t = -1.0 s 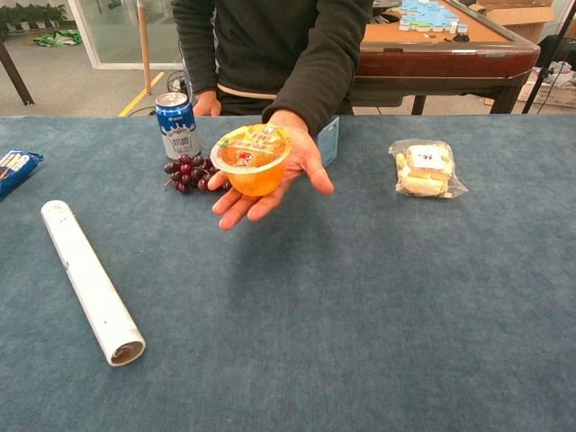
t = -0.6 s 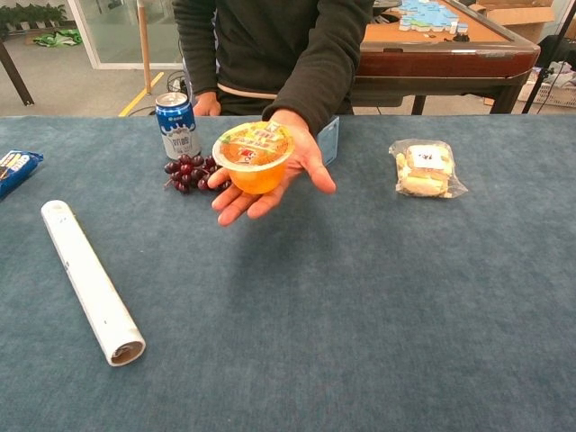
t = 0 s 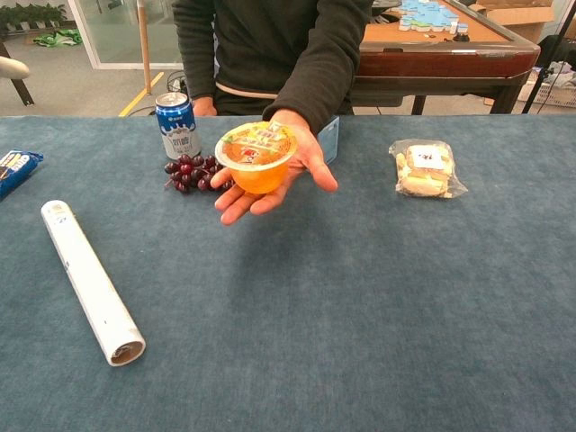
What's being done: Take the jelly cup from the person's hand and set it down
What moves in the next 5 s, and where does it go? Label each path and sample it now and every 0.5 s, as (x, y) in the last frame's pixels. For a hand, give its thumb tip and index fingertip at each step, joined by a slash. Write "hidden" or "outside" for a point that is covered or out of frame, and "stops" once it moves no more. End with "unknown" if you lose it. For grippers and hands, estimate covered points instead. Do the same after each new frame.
orange jelly cup: (256, 157) (256, 156) (258, 154) (258, 152) (257, 151) (231, 132) (180, 114) (143, 142) (137, 167) (133, 183) (131, 186)
white robot hand: (0, 149)/(29, 73) (101, 155)/(178, 53) (197, 166)/(284, 85) (238, 169)/(321, 97) (239, 185)/(307, 134) (224, 160)/(269, 123) (177, 141)/(217, 101) (144, 166)/(178, 123) (139, 189)/(170, 147) (137, 197)/(177, 146) (98, 160)/(141, 98)
human hand on the right: (334, 188)/(253, 212) (335, 186)/(253, 208) (336, 185)/(255, 206) (336, 185)/(253, 205) (334, 183)/(252, 203) (332, 180)/(249, 198) stops

